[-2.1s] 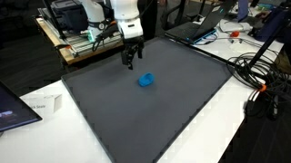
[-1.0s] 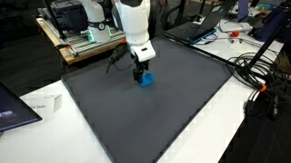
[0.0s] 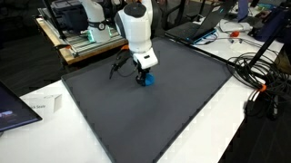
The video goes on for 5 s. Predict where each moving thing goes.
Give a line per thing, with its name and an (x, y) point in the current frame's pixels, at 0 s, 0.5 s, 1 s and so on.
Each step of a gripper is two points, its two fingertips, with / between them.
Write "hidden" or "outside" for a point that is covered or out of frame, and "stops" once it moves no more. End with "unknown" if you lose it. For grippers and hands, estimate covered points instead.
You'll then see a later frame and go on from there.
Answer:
blue rolled sock: (147, 80) (148, 78) (148, 76) (149, 70) (150, 54) (156, 32) (161, 31) (153, 51) (135, 63) stops
gripper: (144, 86)/(147, 79) (144, 85)/(146, 80) (146, 81)/(147, 78) (146, 74)/(147, 72) (146, 61)/(147, 59) (154, 36)/(155, 35) (162, 10)/(162, 9) outside outside (164, 4)/(167, 1) (154, 16)/(161, 12)

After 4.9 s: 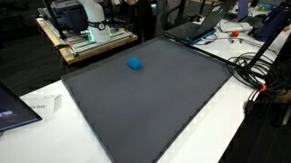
gripper: (156, 15)/(161, 11) (150, 20)/(159, 16) (146, 25)/(158, 24) (140, 28)/(154, 30) (136, 32)/(150, 37) (135, 37)/(149, 44) (137, 38)/(150, 45) (139, 38)/(151, 44) (139, 40)/(152, 44) (139, 41)/(151, 44) (140, 44)/(152, 46)

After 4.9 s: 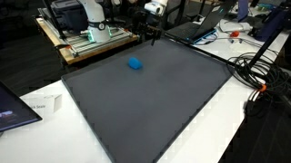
gripper: (140, 42)/(152, 45) (136, 48)/(148, 50) (132, 49)/(144, 51) (130, 50)/(142, 51) (128, 52)/(140, 52) (127, 54)/(138, 53) (127, 58)/(136, 53) (125, 61)/(133, 55) (121, 62)/(129, 56) (120, 63)/(127, 56) (125, 60)/(129, 52)

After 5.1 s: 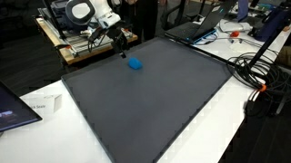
gripper: (125, 58)/(129, 50) (124, 52)/(126, 43) (125, 52)/(130, 42) (123, 56)/(131, 47) (127, 54)/(135, 46) (131, 52)/(140, 44) (132, 57)/(142, 51) (136, 57)/(146, 53) (137, 59)/(147, 55) (134, 63)/(143, 60) (134, 65)/(140, 63)

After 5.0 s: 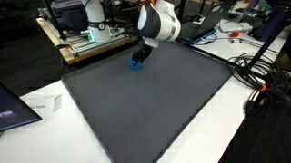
blue rolled sock: (135, 63) (136, 63) (136, 63) (134, 56) (137, 47) (141, 38) (145, 33) (150, 31) (155, 28) (161, 22) (164, 17)
gripper: (134, 65)/(140, 63) (136, 65)/(138, 64) (136, 64)/(137, 64) (134, 57)/(134, 57) (136, 47)/(136, 47) (139, 37)/(140, 37) (148, 30)/(149, 30) (150, 29)/(151, 29) (155, 26)/(155, 26) (161, 20)/(161, 19) (164, 15)/(165, 11)

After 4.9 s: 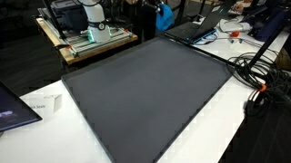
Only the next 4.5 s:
blue rolled sock: (164, 17) (162, 17) (160, 15) (160, 24) (161, 68) stops
gripper: (164, 15)/(165, 13) (162, 15)/(166, 6) (159, 14)/(165, 3) (163, 5)/outside (163, 1)/outside (159, 13)/(167, 8) (157, 32)/(168, 28) (157, 43)/(168, 39) (159, 38)/(171, 34) (162, 29)/(174, 27)

